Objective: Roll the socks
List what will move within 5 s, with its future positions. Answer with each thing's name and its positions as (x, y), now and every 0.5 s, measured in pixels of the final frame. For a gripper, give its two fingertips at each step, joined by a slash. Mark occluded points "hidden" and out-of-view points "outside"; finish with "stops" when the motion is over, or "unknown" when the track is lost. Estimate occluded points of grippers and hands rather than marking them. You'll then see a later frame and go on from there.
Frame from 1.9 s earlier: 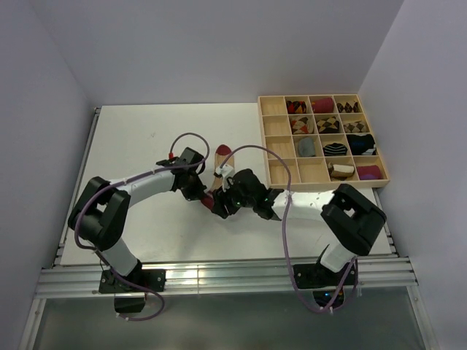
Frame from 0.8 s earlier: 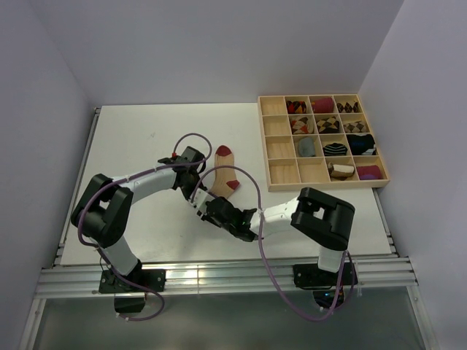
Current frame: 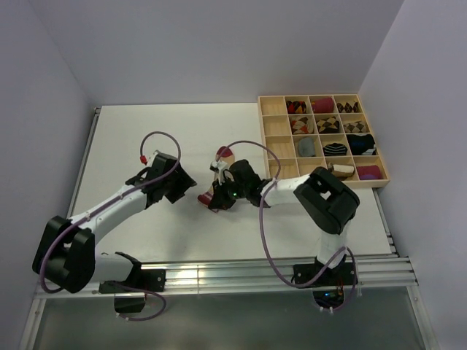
robot's left gripper: (184, 193)/(195, 183) (190, 202)/(201, 192) (196, 205)/(206, 196) (202, 199)/(208, 194) (202, 198)/(204, 196) (200, 199)/(202, 198) (201, 199)/(203, 198) (201, 199)/(203, 198) (190, 199)/(203, 193) (186, 195)/(198, 183) (199, 199)/(211, 189)
robot's right gripper: (210, 206)/(210, 206) (214, 205)/(214, 205) (216, 205)/(216, 205) (216, 205)/(216, 205) (215, 205)/(220, 204) (212, 210)/(222, 200) (206, 214)/(214, 201) (208, 211)/(211, 205) (210, 205)/(210, 205) (217, 201)/(217, 201) (220, 200)/(221, 200)

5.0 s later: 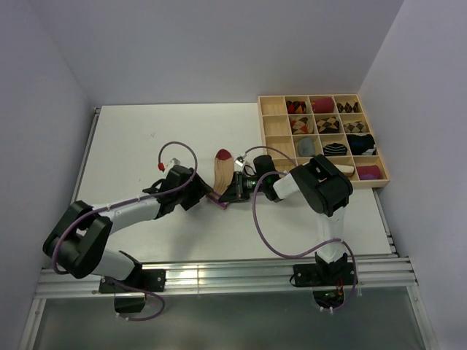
tan sock with red toe and heel: (223, 179) (223, 179) (222, 180) (219, 182) (220, 181) (217, 182) (212, 184) (211, 185) (211, 185) (213, 184) (220, 182)
robot's left gripper: (199, 199)/(211, 189) (207, 195)/(213, 190) (209, 194)/(210, 193) (204, 197)/(205, 197) (205, 197)/(206, 197) (200, 197)/(207, 195) (181, 193)/(195, 182) (194, 202)/(206, 191) (200, 201)/(204, 197) (203, 197)/(203, 197) (207, 193)/(208, 192)
robot's right gripper: (220, 200)/(221, 200) (221, 200)/(221, 200) (221, 200)/(226, 200) (210, 205)/(222, 195) (208, 214)/(218, 202) (213, 207)/(213, 207) (212, 206)/(213, 206) (212, 206)/(213, 206) (212, 207)/(213, 207) (213, 203)/(221, 196) (209, 216)/(217, 201)

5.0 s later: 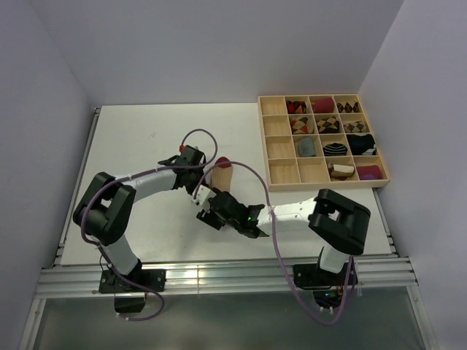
tan sock with red toe and heel: (220, 182) (221, 181) (217, 186) (213, 190) (211, 197) (209, 199) (209, 196) (209, 193) (209, 191) (210, 189) (210, 187)
robot's left gripper: (207, 193)/(208, 192) (209, 189)/(210, 189) (204, 188)/(209, 187) (180, 185)/(193, 179) (185, 196)/(195, 190) (196, 188)/(204, 184) (203, 185)/(205, 185) (205, 182)/(211, 181) (188, 178)/(203, 172) (184, 198)/(197, 188) (192, 197)/(199, 191)
robot's right gripper: (209, 216)/(217, 201) (209, 210)/(216, 197) (212, 202)/(212, 202) (210, 207)/(210, 207) (211, 214)/(211, 214) (210, 215)/(210, 215) (210, 208)/(210, 208) (210, 202)/(210, 202) stops

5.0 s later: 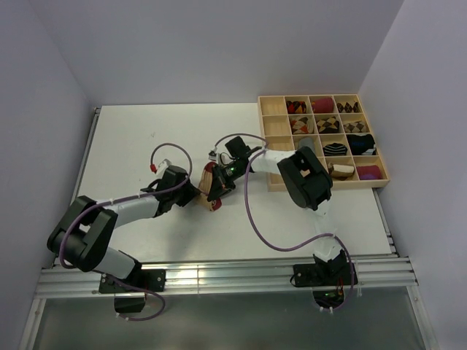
tan sock with red toe and heel: (210, 187) (211, 185) (211, 183) (210, 182) (210, 181) (208, 181) (203, 182) (201, 182) (197, 182) (196, 183) (200, 186)
robot's left gripper: (193, 196)/(199, 191) (196, 189)/(196, 189) (196, 186)/(196, 186) (196, 186)/(196, 186) (196, 185)/(197, 185) (186, 185)/(199, 181) (183, 187)/(196, 181) (184, 193)/(197, 183) (178, 185)/(188, 176) (192, 166)/(198, 164) (209, 174)/(213, 172)
robot's right gripper: (210, 200)/(210, 200) (211, 200)/(219, 195) (198, 207)/(207, 191) (200, 210)/(207, 194) (203, 200)/(203, 200) (208, 195)/(208, 195) stops

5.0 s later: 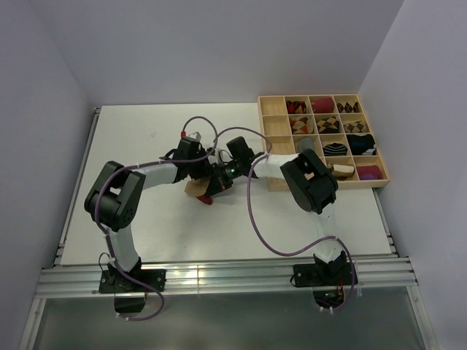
tan sock with red toe and heel: (200, 186) (201, 187) (201, 186) (201, 184) (201, 183) (201, 183) (203, 180) (206, 179) (209, 179) (212, 180) (214, 181)
robot's left gripper: (210, 174)/(214, 173) (212, 175)/(216, 174) (208, 173)/(218, 171) (187, 172)/(202, 160) (182, 195)/(195, 182) (184, 195)/(193, 184) (189, 187)/(192, 182) (194, 179)/(199, 177) (200, 182)/(204, 181) stops
robot's right gripper: (206, 196)/(206, 196) (209, 195)/(209, 195) (211, 193)/(211, 193) (212, 193)/(212, 193) (210, 193)/(210, 193) (209, 194)/(209, 194) (207, 194)/(209, 194) (205, 195)/(218, 183) (202, 207)/(211, 190) (203, 199)/(209, 188) (208, 193)/(208, 193)

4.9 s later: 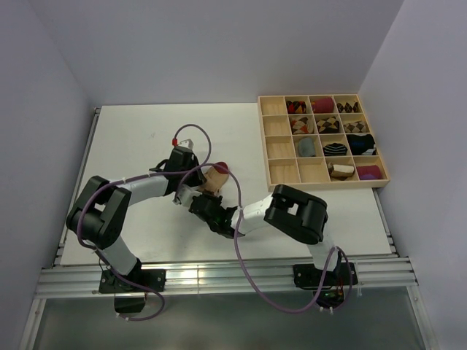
tan sock with red toe and heel: (214, 180) (212, 188) (210, 194) (210, 194) (210, 195) (210, 194) (211, 193) (209, 192) (203, 190) (205, 189) (205, 187)
robot's left gripper: (200, 182)/(206, 181) (183, 188)/(196, 183) (184, 189)/(197, 184) (186, 202)/(200, 195) (190, 197)/(203, 189) (192, 203)/(204, 193) (196, 198)/(205, 189) (198, 193)/(201, 190) (194, 190)/(198, 188) stops
robot's right gripper: (208, 192)/(208, 192) (212, 195)/(212, 195) (211, 201)/(211, 201) (211, 201)/(211, 201) (211, 198)/(211, 198) (212, 197)/(212, 197) (212, 196)/(212, 196) (214, 191)/(219, 190) (200, 201)/(211, 186) (198, 209)/(206, 193) (205, 195)/(205, 195)

